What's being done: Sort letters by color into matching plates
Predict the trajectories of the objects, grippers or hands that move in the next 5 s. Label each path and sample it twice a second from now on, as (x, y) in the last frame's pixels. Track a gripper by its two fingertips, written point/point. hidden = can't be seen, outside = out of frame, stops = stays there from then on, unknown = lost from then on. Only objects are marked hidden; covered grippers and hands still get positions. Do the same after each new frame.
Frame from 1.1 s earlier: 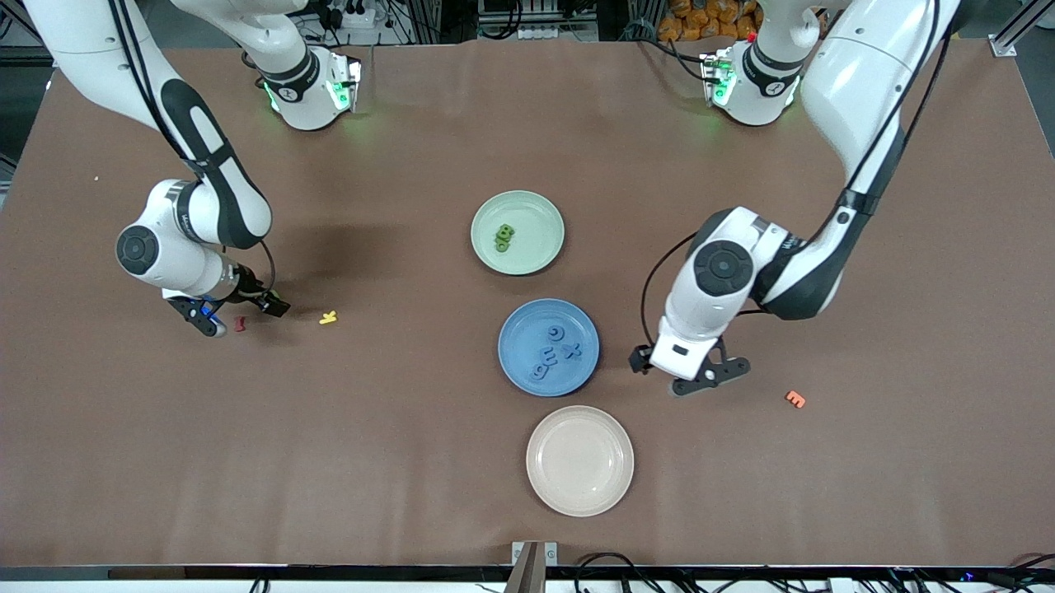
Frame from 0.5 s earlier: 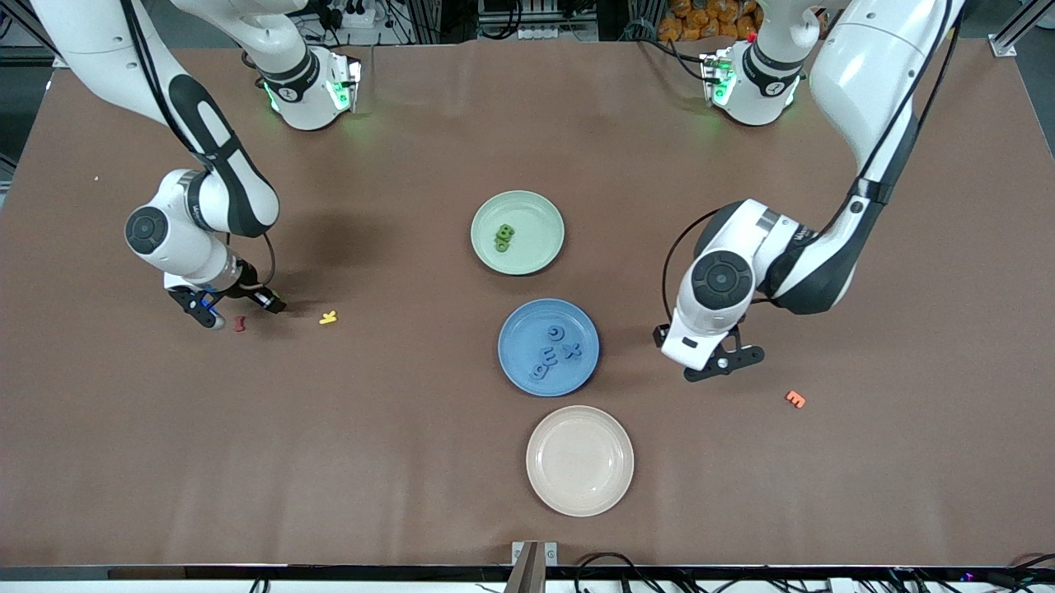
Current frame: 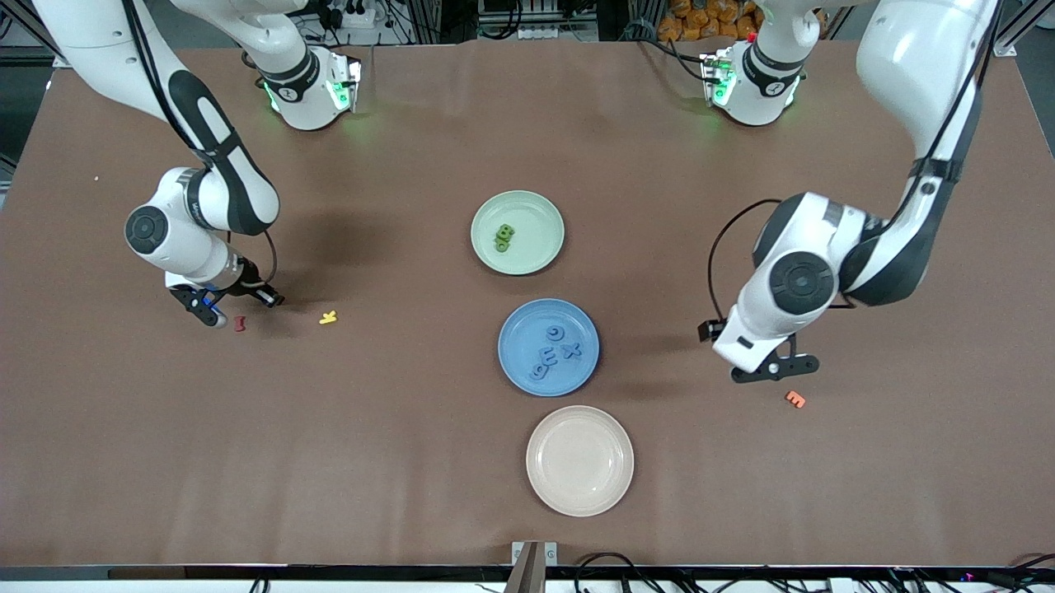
robot's left gripper: (716, 335)/(766, 327) (794, 286)/(849, 281) (841, 267)/(899, 259) (906, 244)/(973, 240) (920, 227)/(990, 226) (911, 223)/(980, 224) (896, 234)/(964, 235) (901, 233)/(969, 235) (916, 232)/(987, 233) stops
robot's right gripper: (272, 293)/(280, 300) (274, 283)/(282, 290) (311, 283)/(320, 289) (412, 261)/(421, 268) (487, 217)/(496, 224) (507, 216)/(516, 221) (504, 222)/(513, 227) (502, 227)/(511, 232) (497, 230)/(511, 240) (482, 221)/(514, 245) (453, 239)/(486, 269)

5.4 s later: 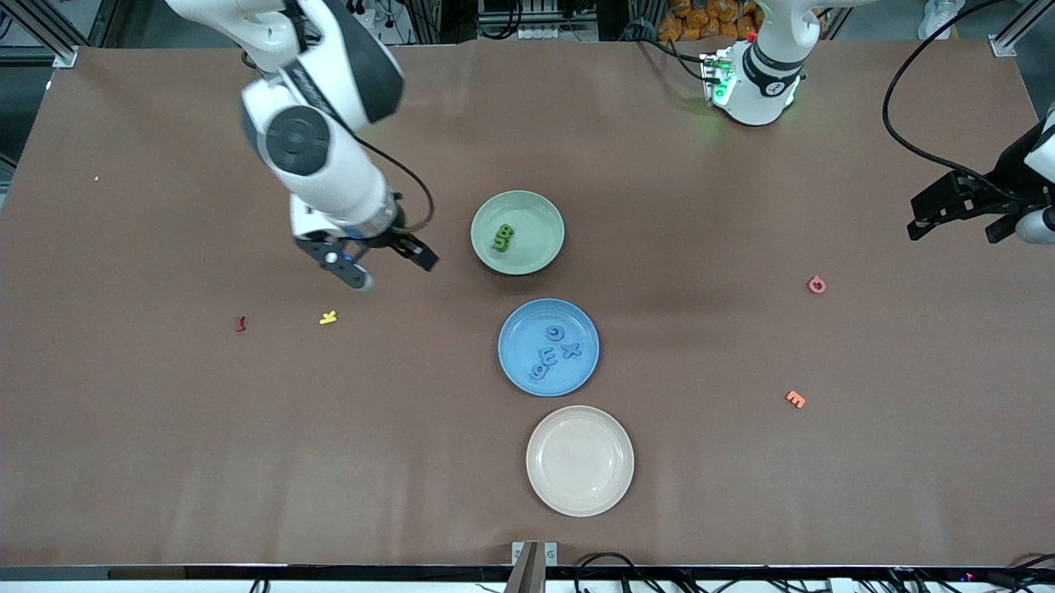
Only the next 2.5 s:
robot's right gripper: (388, 235)/(428, 263) (247, 224)/(299, 242) (134, 239)/(194, 246) (106, 234)/(173, 238) (104, 236)/(171, 237) (119, 236)/(186, 235)

